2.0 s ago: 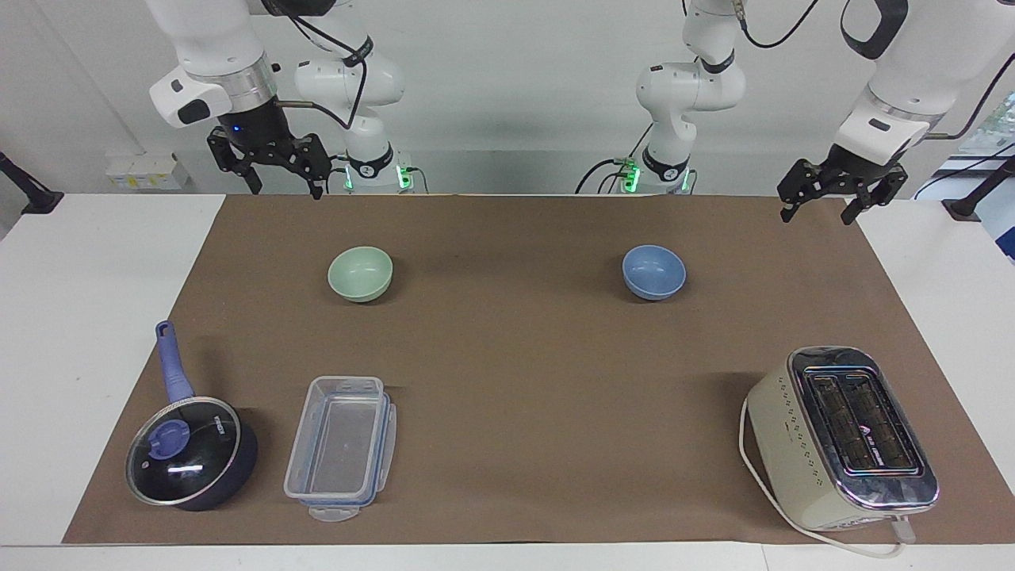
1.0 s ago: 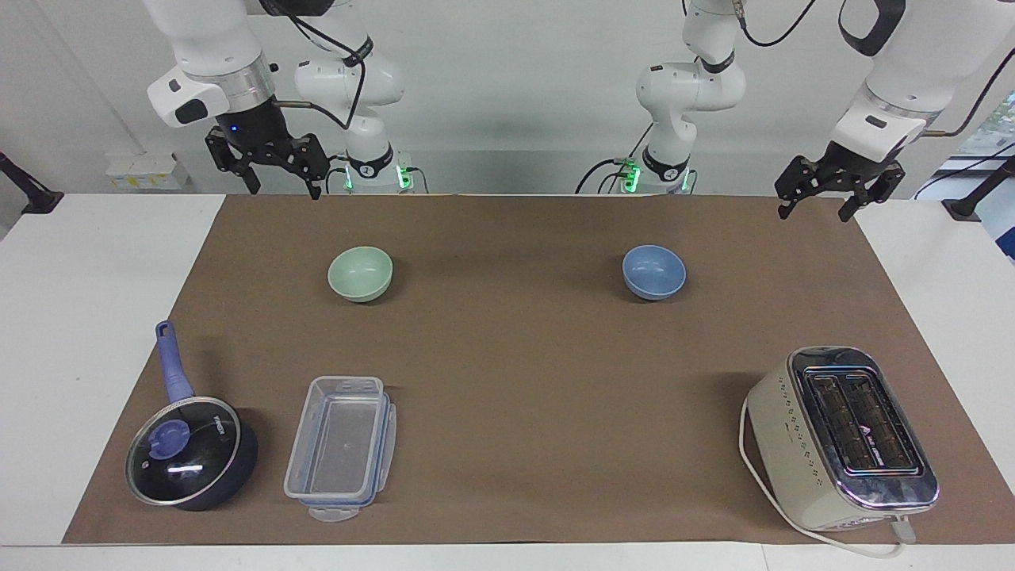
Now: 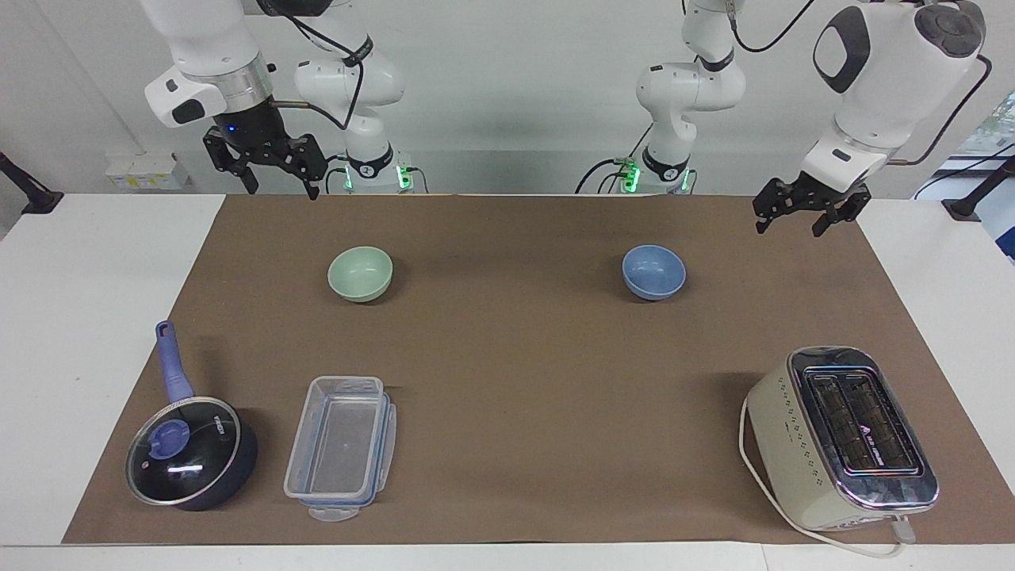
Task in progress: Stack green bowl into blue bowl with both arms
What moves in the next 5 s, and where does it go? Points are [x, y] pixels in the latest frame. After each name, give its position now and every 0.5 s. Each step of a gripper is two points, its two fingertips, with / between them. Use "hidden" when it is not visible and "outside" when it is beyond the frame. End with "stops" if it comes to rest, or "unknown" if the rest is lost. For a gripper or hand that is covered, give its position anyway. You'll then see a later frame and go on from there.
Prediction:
blue bowl: [653, 273] [653, 273] [653, 273] [653, 273] [653, 273] [653, 274] [656, 269] [643, 260] [589, 259] [536, 257] [519, 260]
robot's left gripper: [763, 230]/[816, 232] [736, 250]/[783, 253] [708, 261]/[752, 269] [676, 277]/[716, 285] [666, 281]/[699, 287] [679, 286]/[682, 286] [687, 277]/[689, 277] [676, 270]/[677, 270] [621, 268]/[623, 268] [557, 263]/[559, 263] [540, 271]/[550, 272]

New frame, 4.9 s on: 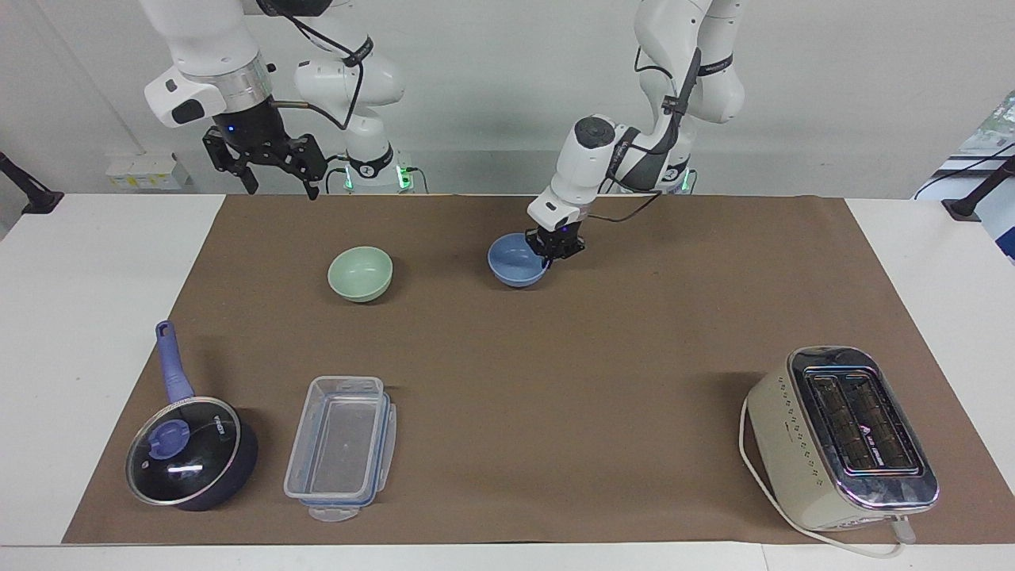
robot's left gripper: [543, 269]/[546, 270] [545, 274]/[579, 276] [601, 283]/[644, 284] [699, 282]/[747, 284] [771, 258]/[824, 259] [804, 232]/[858, 231] [801, 228]/[855, 227] [792, 215]/[844, 215] stops
robot's right gripper: [256, 189]/[312, 195] [256, 189]/[312, 195] [253, 189]/[309, 195] [251, 189]/[307, 195] [251, 189]/[307, 195] [249, 192]/[305, 199] [252, 218]/[303, 223] [291, 257]/[333, 258] [301, 271]/[340, 269] [306, 275]/[344, 272] [318, 277]/[340, 274]

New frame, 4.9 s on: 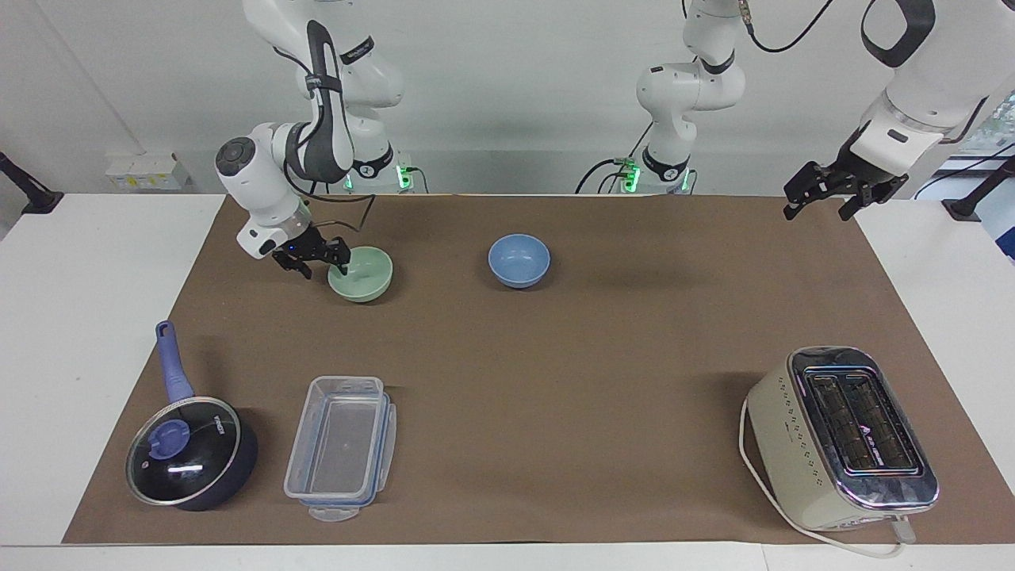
green bowl: [360, 274] [357, 273] [362, 267] [461, 242] [513, 239] [518, 247] [517, 251] stops
robot's right gripper: [316, 276]/[342, 273] [331, 276]/[333, 275] [362, 263]/[364, 262] [437, 245]/[439, 245] [487, 242]/[489, 242] [485, 251]/[487, 251] [488, 255]/[490, 255] [489, 257]/[491, 257] [483, 257]/[496, 256] [487, 254]/[504, 252] [417, 246]/[457, 244]

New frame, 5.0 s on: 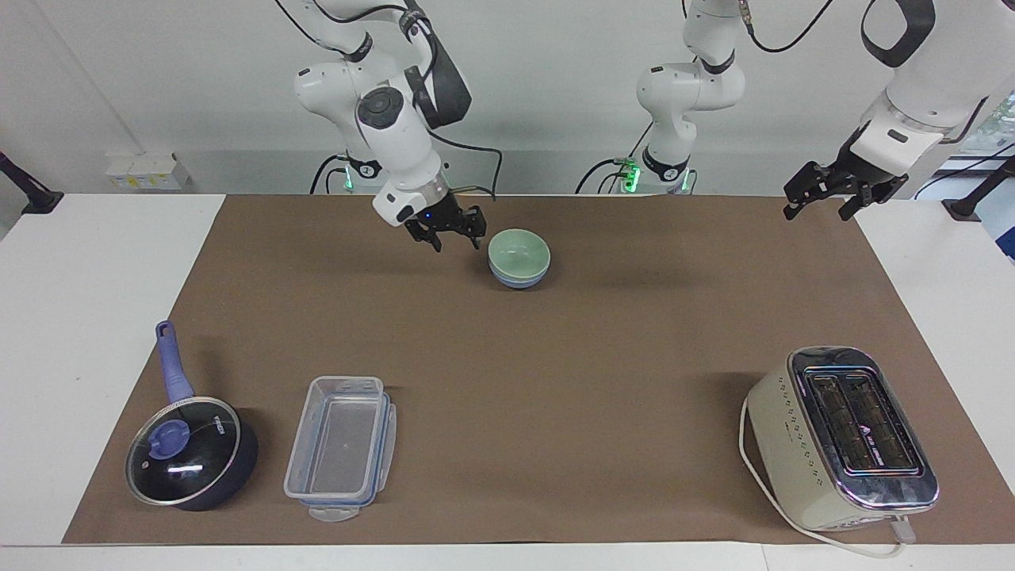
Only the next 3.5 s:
robot's right gripper: [417, 246]/[457, 244] [315, 229]/[364, 231] [241, 203]/[296, 212] [229, 201]/[286, 211] [234, 199]/[291, 209] stops

